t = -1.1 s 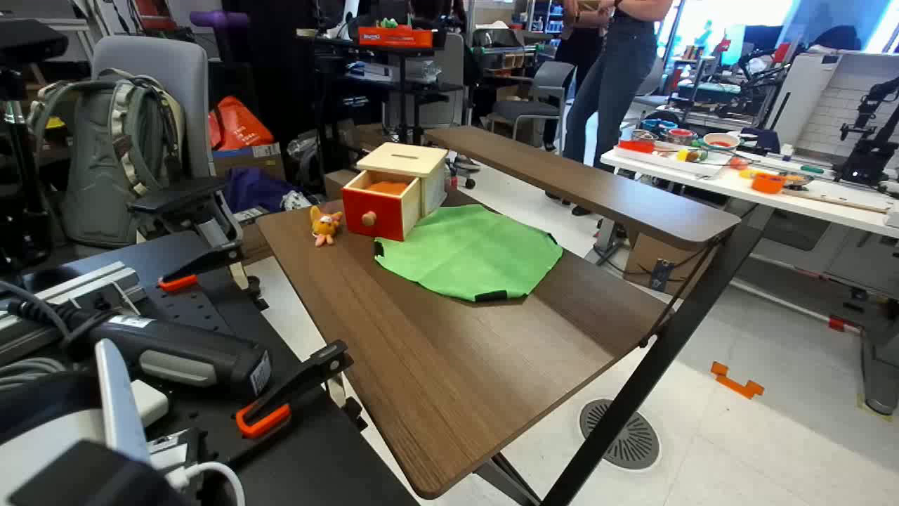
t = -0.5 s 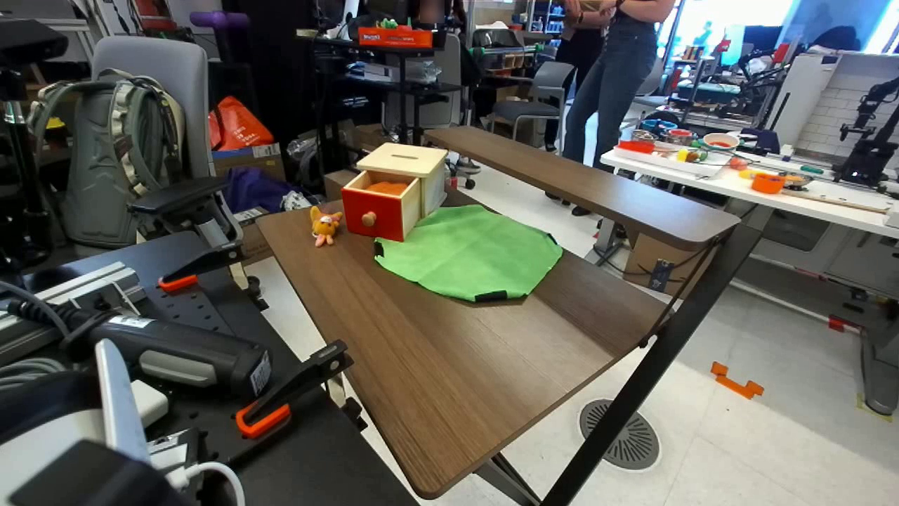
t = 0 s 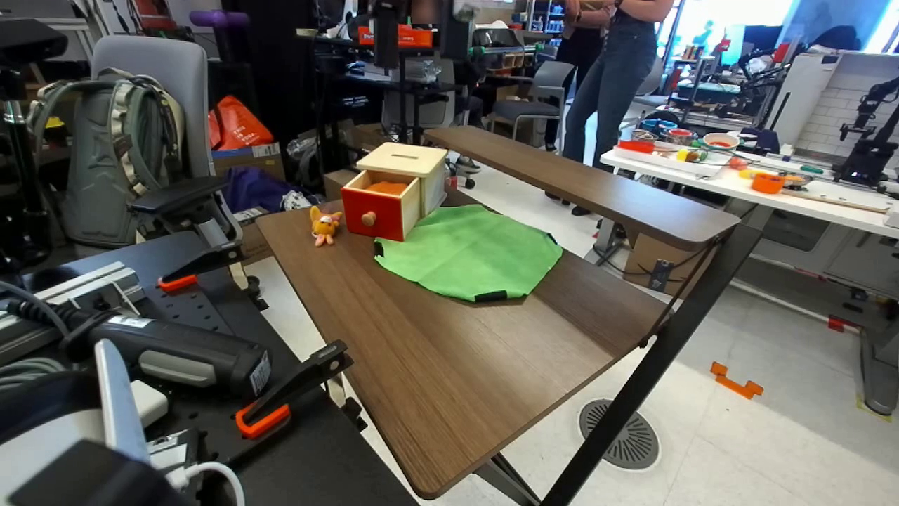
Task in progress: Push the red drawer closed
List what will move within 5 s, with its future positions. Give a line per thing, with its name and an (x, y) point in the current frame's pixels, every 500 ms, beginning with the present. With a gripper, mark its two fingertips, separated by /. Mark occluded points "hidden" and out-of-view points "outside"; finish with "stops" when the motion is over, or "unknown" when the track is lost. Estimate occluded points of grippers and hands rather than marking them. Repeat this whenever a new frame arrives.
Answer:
gripper: (455, 61)/(391, 69) (451, 146)/(395, 140) (413, 193)/(362, 185) (393, 219)/(345, 210) (394, 220)/(346, 211) (389, 220)/(341, 211) (390, 228)/(344, 218) (386, 235)/(341, 225) (381, 227)/(351, 221) (376, 227)/(364, 224) (377, 226)/(365, 224)

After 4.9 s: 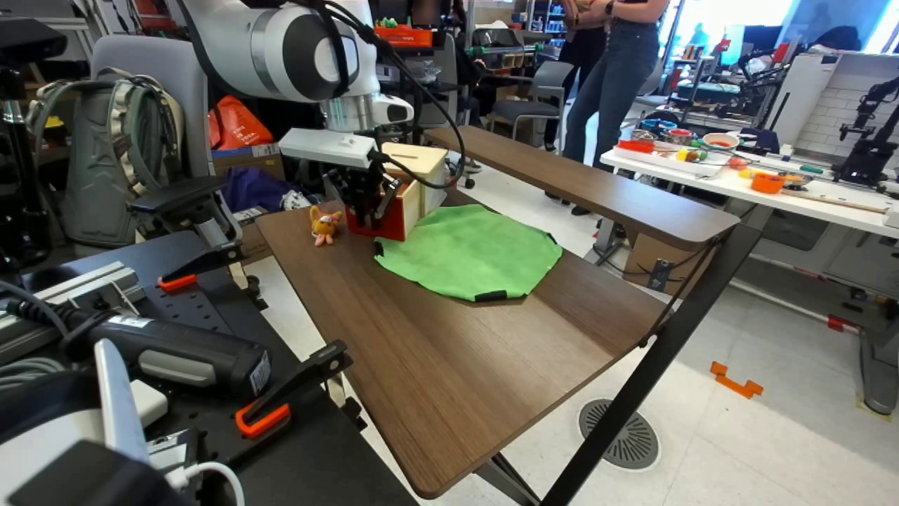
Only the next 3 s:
red wooden drawer: (382, 204) (386, 198) (389, 194) (395, 190) stops
gripper: (377, 227)/(365, 224) (381, 216)/(369, 214) (384, 210)/(372, 208) (391, 206)/(379, 205) (399, 200)/(387, 198) (412, 200)/(386, 197) (419, 198)/(380, 193)

